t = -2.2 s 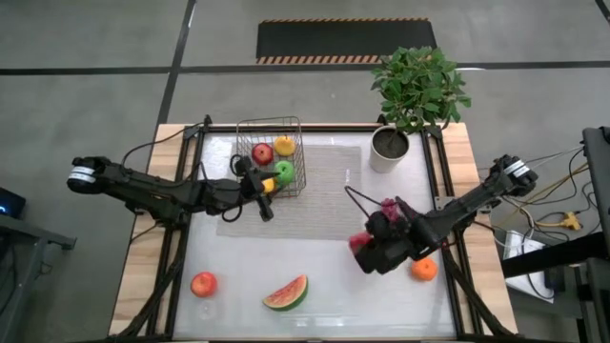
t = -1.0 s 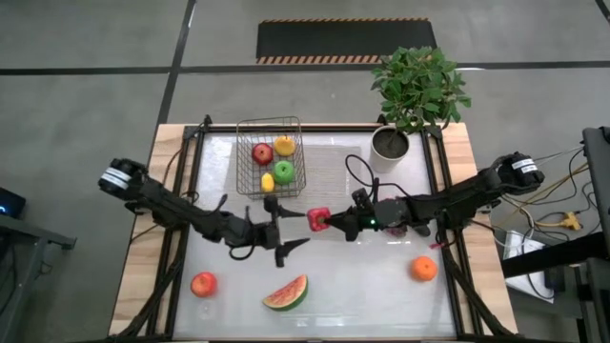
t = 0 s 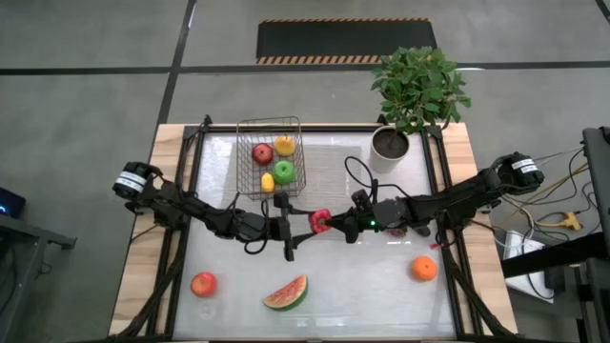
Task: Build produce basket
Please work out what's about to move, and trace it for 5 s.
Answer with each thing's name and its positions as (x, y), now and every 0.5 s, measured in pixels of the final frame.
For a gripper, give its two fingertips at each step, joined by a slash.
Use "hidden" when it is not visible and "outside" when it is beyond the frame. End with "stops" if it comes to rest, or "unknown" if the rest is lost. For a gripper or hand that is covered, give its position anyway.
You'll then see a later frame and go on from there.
red bell pepper: (320, 220) (320, 219) (306, 200) (291, 182) (276, 163) (266, 156) (263, 164) stops
robot's left gripper: (315, 214)/(317, 232) (315, 214)/(317, 231) (313, 210)/(316, 226) (305, 202)/(309, 218) (269, 161)/(279, 173) (258, 155)/(269, 165) (256, 161)/(266, 169) (255, 161)/(267, 171) stops
robot's right gripper: (326, 221)/(327, 219) (325, 221)/(328, 216) (325, 220)/(329, 210) (331, 217)/(333, 206) stops

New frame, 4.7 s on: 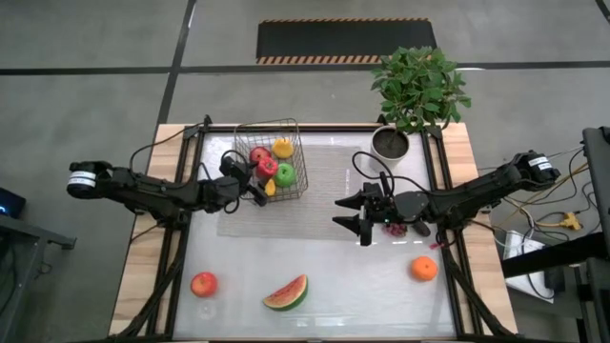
red bell pepper: (266, 167) (267, 166) (265, 169) (263, 174) (261, 180) (261, 182) stops
robot's left gripper: (260, 163)/(271, 174) (260, 163)/(272, 175) (258, 164)/(270, 175) (258, 159)/(270, 173) (264, 171)/(272, 185) (261, 178)/(261, 179) (257, 181)/(257, 181) (257, 179)/(257, 179) (254, 169)/(254, 169) (271, 171)/(271, 171) (287, 219)/(287, 219)
robot's right gripper: (333, 218)/(335, 204) (333, 218)/(335, 204) (333, 218)/(335, 204) (333, 218)/(335, 204) (333, 219)/(335, 204) (333, 219)/(335, 204) (333, 220)/(335, 205) (333, 220)/(335, 205) (333, 220)/(335, 205) (334, 231)/(334, 213) (316, 279)/(312, 261)

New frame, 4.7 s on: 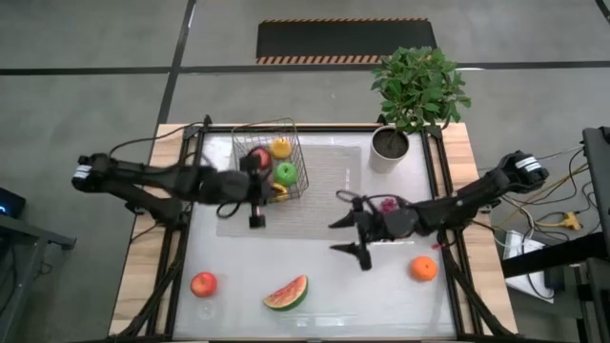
watermelon slice: (287, 294) (287, 294) (287, 294) (287, 295) (286, 298) (285, 290) (288, 252) (285, 187) (275, 162) (269, 152) (265, 155)
robot's left gripper: (283, 189)/(283, 189) (288, 222)/(288, 222) (287, 222)/(287, 222) (285, 221)/(285, 221) (282, 218)/(282, 218) (272, 207)/(272, 207) (261, 203)/(261, 203) (249, 188)/(249, 188) stops
robot's right gripper: (329, 246)/(328, 229) (310, 297)/(305, 278) (301, 317)/(293, 292) (294, 311)/(286, 289) (290, 308)/(286, 296) (288, 303)/(286, 297) (290, 267)/(289, 260) (291, 186)/(295, 181) (272, 161)/(276, 160) (269, 150)/(274, 149) (261, 153)/(267, 150)

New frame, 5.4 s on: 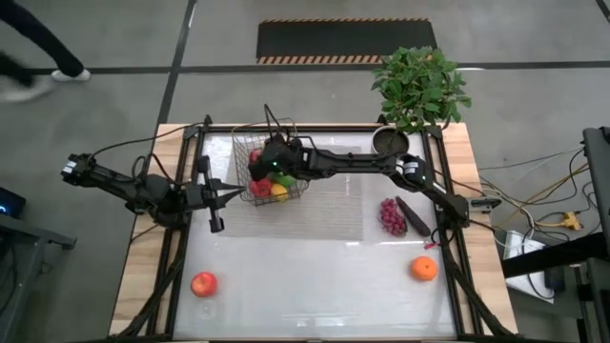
orange-red apple: (204, 285) (204, 285) (204, 285) (204, 285) (204, 285) (204, 285) hidden hidden hidden (211, 284) (224, 282)
robot's left gripper: (246, 188)/(246, 188) (245, 187)/(245, 187) (246, 188)/(246, 188) (264, 203)/(264, 203) (269, 243)/(269, 243) (251, 276)/(251, 276) (204, 282)/(204, 283) (194, 274)/(197, 293) (197, 273)/(198, 294) (200, 275)/(201, 295) (202, 276)/(203, 293)
robot's right gripper: (258, 155)/(269, 150) (265, 161)/(267, 160) (267, 160)/(267, 159) (289, 192)/(290, 191) (313, 239)/(313, 239) (317, 246)/(317, 245) (317, 247)/(317, 245) (318, 255)/(317, 238) stops

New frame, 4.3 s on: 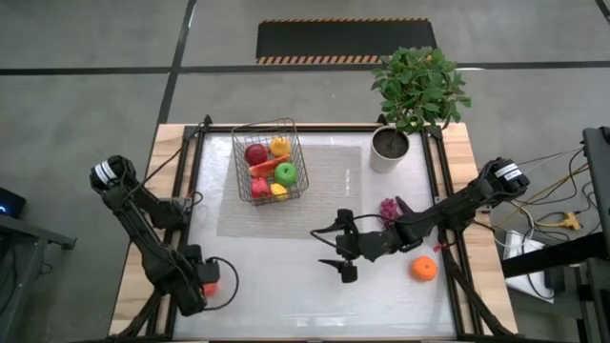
orange-red apple: (206, 285) (219, 283) (232, 281) (245, 267) (258, 209) (265, 171) stops
robot's left gripper: (200, 275)/(200, 296) (202, 275)/(203, 294) (207, 278)/(208, 295) (247, 261)/(248, 278) (260, 191)/(262, 207) (261, 161)/(262, 175) (266, 163)/(266, 177) (267, 163)/(268, 176) (265, 159)/(265, 177) (271, 155)/(272, 176) (290, 182)/(288, 206)
robot's right gripper: (319, 259)/(318, 234) (319, 259)/(318, 234) (319, 259)/(318, 234) (320, 259)/(319, 234) (326, 257)/(325, 233) (326, 257)/(326, 233) (326, 257)/(326, 233) (325, 257)/(326, 233) (325, 257)/(326, 233) (330, 252)/(333, 229) (336, 240)/(344, 222)

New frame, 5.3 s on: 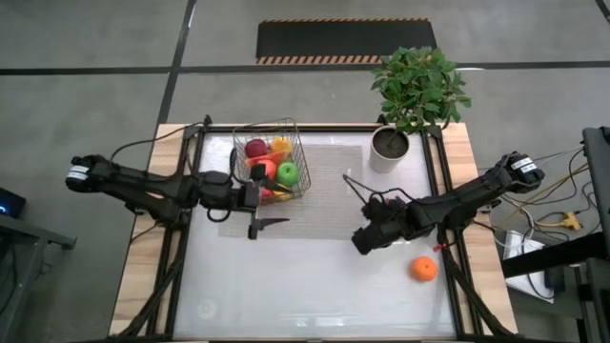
dark purple eggplant: (414, 217) (414, 217) (414, 217) (414, 217) (414, 217) (413, 220) (409, 212) (369, 213) (329, 217) (322, 219) (315, 222)
robot's left gripper: (292, 192)/(290, 217) (292, 193)/(290, 218) (291, 193)/(289, 218) (291, 192)/(289, 217) (291, 192)/(289, 217) (291, 192)/(289, 217) (291, 192)/(289, 217) (293, 195)/(291, 220) (302, 205)/(299, 230) (323, 210)/(321, 235) (324, 218)/(323, 227)
robot's right gripper: (354, 233)/(367, 221) (398, 238)/(416, 228) (407, 237)/(420, 222) (412, 232)/(423, 216) (412, 236)/(422, 221) (414, 232)/(418, 227) (412, 225)/(417, 219) (379, 218)/(383, 212) (327, 232)/(328, 225) (318, 236)/(319, 229) (318, 237)/(318, 229)

